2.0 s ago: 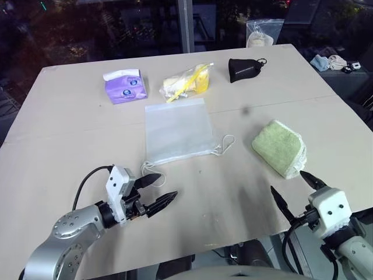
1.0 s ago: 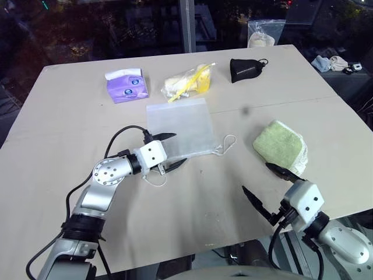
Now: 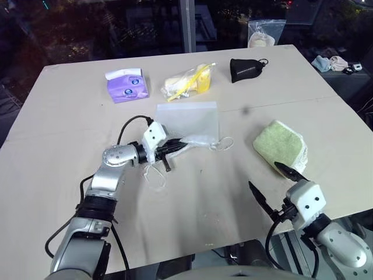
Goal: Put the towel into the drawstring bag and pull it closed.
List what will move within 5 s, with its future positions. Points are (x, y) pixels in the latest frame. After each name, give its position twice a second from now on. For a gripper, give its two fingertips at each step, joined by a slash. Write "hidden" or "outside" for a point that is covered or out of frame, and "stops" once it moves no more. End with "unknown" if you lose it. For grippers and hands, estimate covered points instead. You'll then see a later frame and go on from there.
translucent white drawstring bag: (185, 127) (191, 124) (207, 128) (207, 128) (209, 127) (207, 126) (206, 126) (204, 131) (201, 124) (197, 117) (196, 108)
green towel with white trim: (280, 149) (280, 149) (277, 149) (273, 152) (266, 159) (265, 163) (254, 162) (229, 152) (225, 149) (221, 145) (219, 145)
left gripper: (183, 139)/(188, 143) (198, 129)/(199, 131) (214, 138)/(216, 139) (207, 136)/(214, 142) (214, 138)/(216, 139) (213, 134)/(214, 136) (215, 133)/(216, 134) (221, 134)/(221, 136) (223, 130)/(224, 131) (226, 125)/(227, 127) (227, 130)/(228, 132)
right gripper: (248, 181)/(274, 162) (278, 155)/(308, 143) (280, 152)/(297, 149) (276, 157)/(281, 156) (271, 166)/(274, 164) (274, 174)/(277, 171) (264, 177)/(268, 173) (234, 162)/(238, 159) (233, 156)/(236, 153) (231, 150)/(234, 147) (228, 147)/(231, 143)

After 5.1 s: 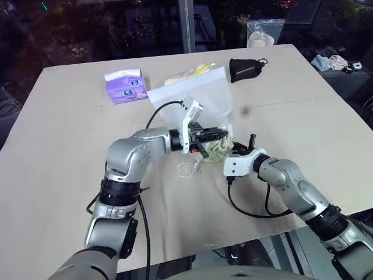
translucent white drawstring bag: (196, 106) (186, 114) (186, 125) (186, 123) (186, 123) (181, 133) (192, 131) (186, 119) (187, 122) (195, 143) (192, 142)
green towel with white trim: (219, 145) (217, 146) (200, 136) (211, 138) (224, 143) (226, 161) (214, 156) (206, 150) (209, 155) (218, 177) (225, 176)
left gripper: (227, 131)/(228, 133) (212, 142)/(213, 144) (219, 145)/(220, 147) (211, 130)/(212, 132) (198, 115)/(199, 117) (196, 124)/(197, 125) (205, 130)/(206, 131) (208, 139)/(209, 141) (207, 143)/(208, 144) stops
right gripper: (228, 146)/(230, 143) (219, 152)/(221, 149) (204, 150)/(206, 148) (215, 152)/(218, 149) (230, 154)/(233, 151) (237, 172)/(239, 169) (225, 168)/(228, 164) (212, 154)/(215, 152) (215, 161)/(221, 155) (228, 182)/(241, 167) (234, 176)/(249, 159)

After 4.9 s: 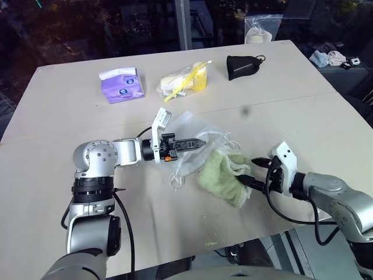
translucent white drawstring bag: (192, 141) (191, 143) (192, 141) (189, 132) (185, 121) (180, 110) (185, 107) (192, 110) (196, 107) (200, 98) (214, 80)
green towel with white trim: (225, 176) (224, 176) (216, 175) (212, 167) (208, 153) (205, 140) (199, 125) (198, 126) (205, 124) (213, 128) (221, 113)
left gripper: (205, 142)/(206, 143) (206, 145)/(207, 146) (206, 141)/(207, 142) (206, 139)/(207, 141) (207, 143)/(208, 145) (208, 147)/(209, 149) (216, 146)/(217, 147) (227, 147)/(228, 148) (228, 147)/(230, 149) (220, 136)/(221, 138) (227, 120)/(228, 122)
right gripper: (235, 177)/(251, 160) (230, 172)/(241, 152) (220, 176)/(231, 159) (218, 170)/(227, 158) (215, 157)/(221, 149) (212, 144)/(215, 141) (208, 131)/(211, 129) (207, 129)/(210, 127) (214, 133)/(216, 131) (220, 134)/(227, 125) (230, 123)/(229, 112)

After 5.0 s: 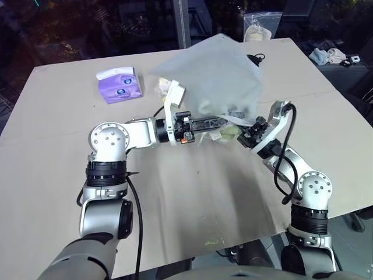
translucent white drawstring bag: (214, 80) (202, 77) (193, 82) (182, 91) (201, 117) (192, 129) (191, 127) (189, 124) (188, 121) (188, 124) (188, 127)
green towel with white trim: (221, 113) (217, 123) (214, 134) (211, 138) (236, 159) (230, 142) (229, 144) (225, 145) (221, 147) (223, 153) (225, 159)
left gripper: (227, 120)/(228, 122) (218, 119)/(219, 120) (211, 121)/(212, 123) (200, 123)/(202, 124) (204, 103)/(205, 104) (203, 125)/(204, 127) (202, 121)/(203, 123) (201, 117)/(202, 119) (200, 111)/(202, 113) (199, 113)/(200, 115) (197, 115)/(198, 117)
right gripper: (230, 123)/(229, 112) (223, 127)/(229, 116) (215, 135)/(231, 124) (213, 143)/(223, 141) (244, 167)/(247, 164) (238, 156)/(241, 153) (225, 150)/(227, 147) (208, 143)/(211, 140) (192, 142)/(195, 139) (201, 149)/(208, 137) (211, 156)/(221, 134)

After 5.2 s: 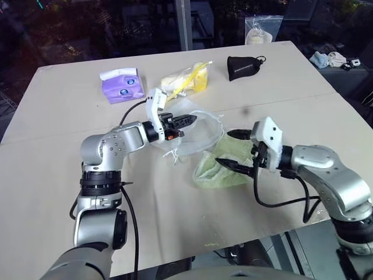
green towel with white trim: (226, 161) (225, 161) (225, 162) (225, 162) (226, 163) (227, 163) (231, 160) (237, 156) (242, 152) (250, 154) (256, 152)
left gripper: (196, 116)/(197, 118) (196, 117)/(197, 118) (195, 119)/(196, 120) (194, 120)/(195, 122) (193, 121)/(194, 122) (192, 121)/(193, 123) (193, 122)/(194, 124) (194, 124)/(195, 125) (195, 125)/(196, 127) (196, 126)/(197, 127) (198, 127)/(199, 128)
right gripper: (214, 159)/(227, 133) (223, 174)/(233, 150) (225, 172)/(232, 156) (228, 169)/(233, 159) (226, 179)/(232, 159) (225, 190)/(231, 159) (230, 179)/(236, 157) (237, 167)/(241, 155) (243, 156)/(246, 153) (250, 158)/(258, 150) (252, 154)/(264, 142)

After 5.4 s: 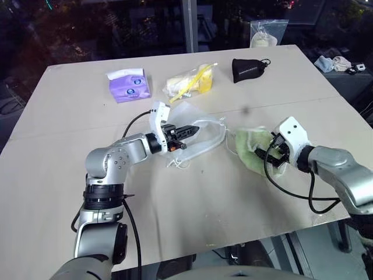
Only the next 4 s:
translucent white drawstring bag: (191, 131) (194, 134) (197, 136) (191, 121) (186, 108) (188, 105) (194, 105) (202, 110) (210, 116)
green towel with white trim: (261, 151) (259, 153) (256, 158) (230, 148) (207, 137) (204, 125) (205, 116) (211, 118) (218, 125)
left gripper: (199, 127)/(200, 128) (201, 128)/(203, 129) (204, 129)/(205, 131) (207, 130)/(208, 131) (208, 132)/(209, 133) (209, 138)/(210, 139) (225, 138)/(226, 140) (232, 132)/(233, 134) (214, 114)/(216, 115)
right gripper: (254, 151)/(269, 136) (256, 154)/(265, 145) (257, 159)/(259, 156) (229, 147)/(232, 144) (207, 137)/(211, 133) (212, 129)/(215, 126) (213, 121)/(216, 118) (219, 121)/(224, 119) (218, 124)/(233, 121)

